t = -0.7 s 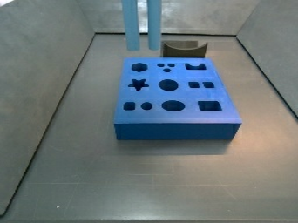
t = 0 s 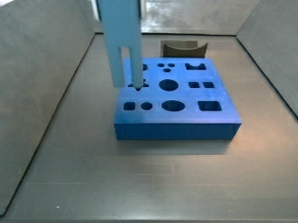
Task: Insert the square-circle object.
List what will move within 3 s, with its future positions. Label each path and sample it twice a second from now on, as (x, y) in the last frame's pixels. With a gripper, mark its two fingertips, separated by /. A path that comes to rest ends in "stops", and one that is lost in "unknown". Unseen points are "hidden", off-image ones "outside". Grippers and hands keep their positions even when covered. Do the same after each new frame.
light blue two-pronged square-circle peg: (123, 36) (138, 56) (140, 61) (135, 63) (134, 69) (135, 82) (135, 95)
gripper: (135, 18)/(108, 19) (150, 42)/(125, 42) (154, 48)/(131, 48) (143, 49)/(120, 49) (148, 56)/(124, 56) (147, 68)/(124, 67) (146, 80)/(124, 79)

